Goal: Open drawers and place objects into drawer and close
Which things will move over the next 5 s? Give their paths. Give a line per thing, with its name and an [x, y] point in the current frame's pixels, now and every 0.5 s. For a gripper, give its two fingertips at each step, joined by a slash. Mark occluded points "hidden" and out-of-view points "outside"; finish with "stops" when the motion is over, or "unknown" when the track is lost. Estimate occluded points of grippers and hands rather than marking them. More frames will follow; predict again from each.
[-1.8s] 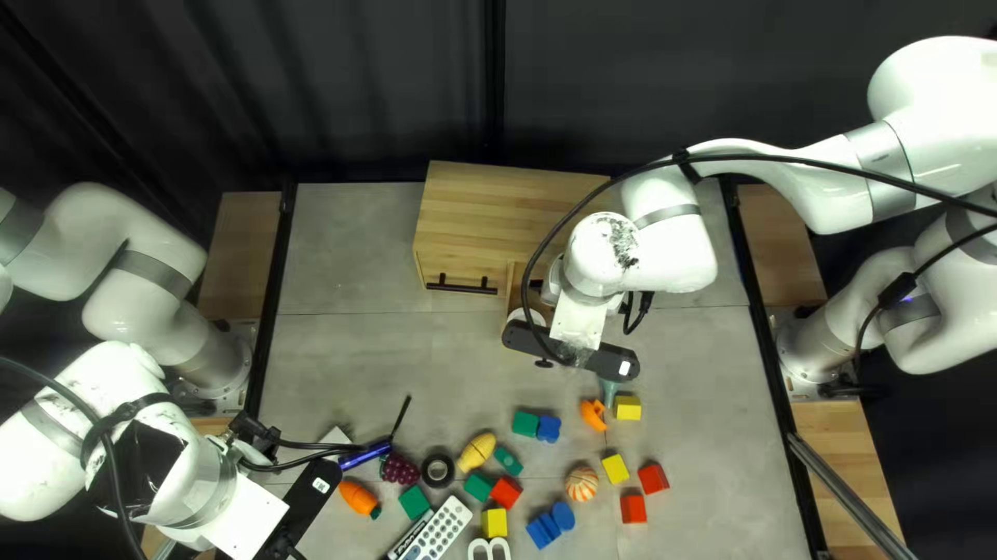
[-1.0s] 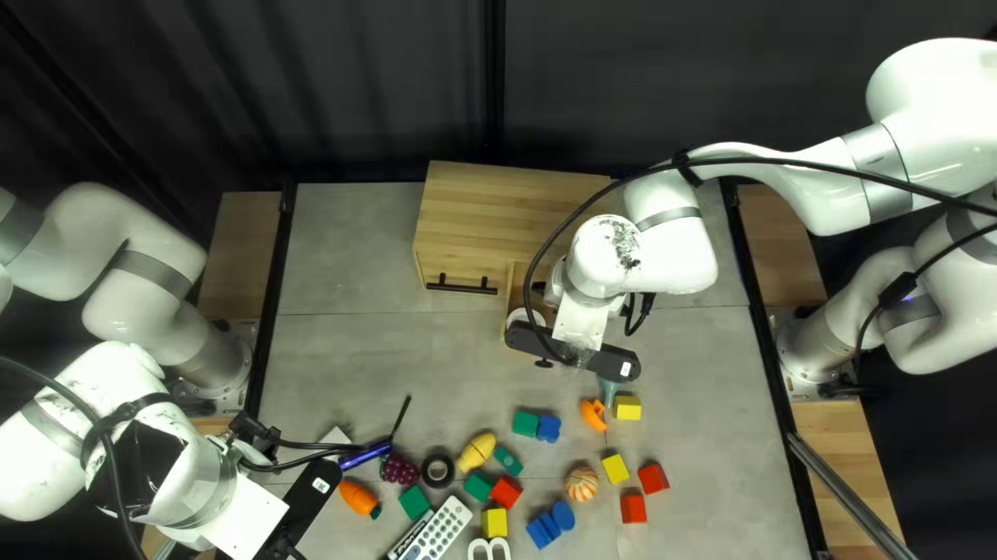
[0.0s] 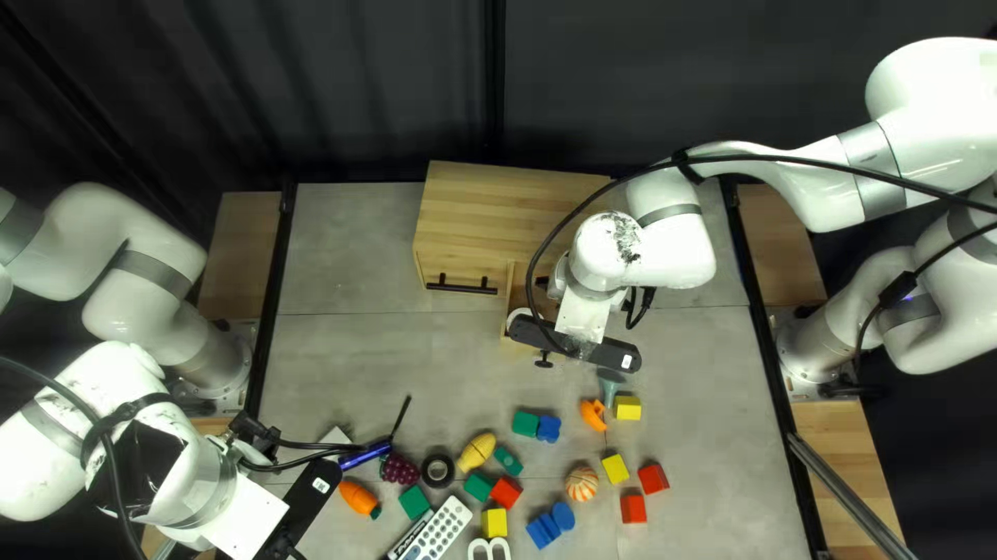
right gripper: [553, 300]/[580, 310] [550, 302]/[578, 311] [548, 303]/[580, 313] [548, 305]/[583, 316] [558, 319]/[593, 332] [580, 369]/[613, 388] [598, 433]/[629, 457] [599, 462]/[626, 489] [608, 465]/[630, 496] [618, 468]/[635, 503] [623, 490]/[638, 526]

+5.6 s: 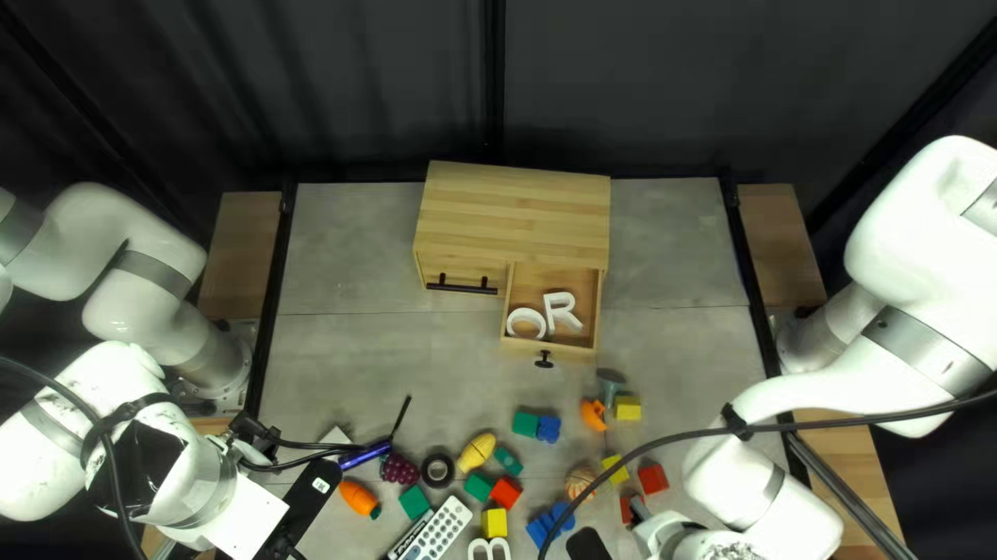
right gripper: [626, 523]/[642, 558] [609, 515]/[623, 554] [591, 508]/[604, 549] [577, 503]/[591, 547] [565, 505]/[579, 552] [542, 510]/[552, 558] [519, 515]/[529, 559] [506, 518]/[517, 559] [513, 521]/[525, 559] stops

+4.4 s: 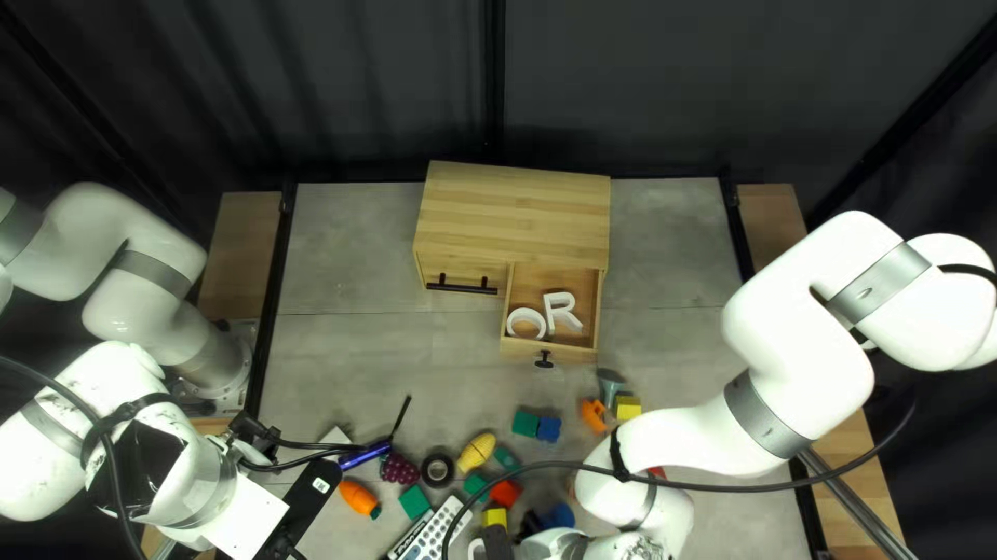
right gripper: [522, 526]/[531, 559] [520, 519]/[530, 559] [517, 516]/[528, 559] [512, 519]/[524, 559] [508, 521]/[521, 559] [505, 521]/[518, 559] [504, 524]/[516, 559] [503, 529]/[515, 559] [500, 530]/[510, 559] [496, 530]/[505, 559] [492, 533]/[500, 559]

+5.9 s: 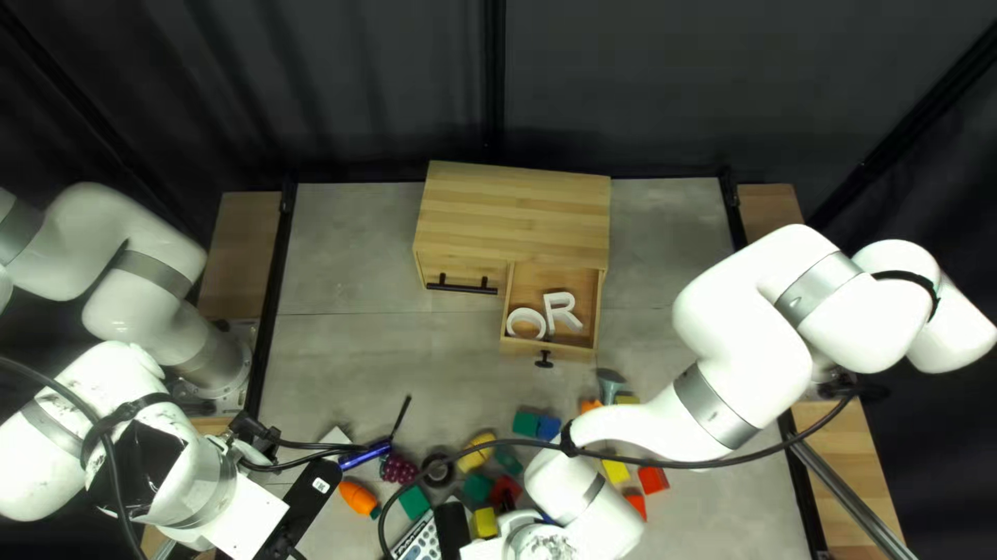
yellow toy lemon: [477, 451] [477, 451] [477, 451] [477, 451] [475, 450] [464, 443] stops
right gripper: [486, 537]/[492, 559] [480, 536]/[486, 559] [503, 525]/[508, 553] [555, 498]/[559, 527] [595, 409]/[597, 440] [589, 424]/[600, 466] [570, 435]/[595, 474] [543, 442]/[584, 466] [523, 450]/[573, 464] [521, 451]/[560, 463] [519, 452]/[550, 461]

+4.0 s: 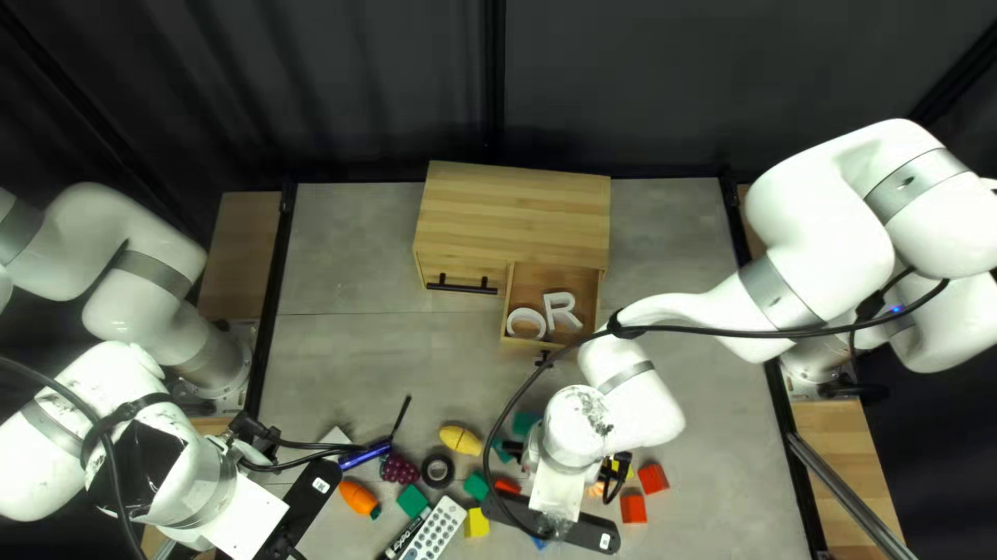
white letter B: [544, 459] [539, 458] [535, 456] hidden hidden hidden hidden [541, 320] [539, 308] [536, 294] [535, 292]
right gripper: [523, 450]/[573, 464] [521, 451]/[560, 463] [519, 452]/[550, 461] [535, 441]/[561, 459] [562, 454]/[583, 478] [574, 402]/[587, 431] [562, 355]/[569, 384] [547, 310]/[548, 340] [542, 293]/[542, 323] [538, 280]/[538, 310] [535, 277]/[537, 308]

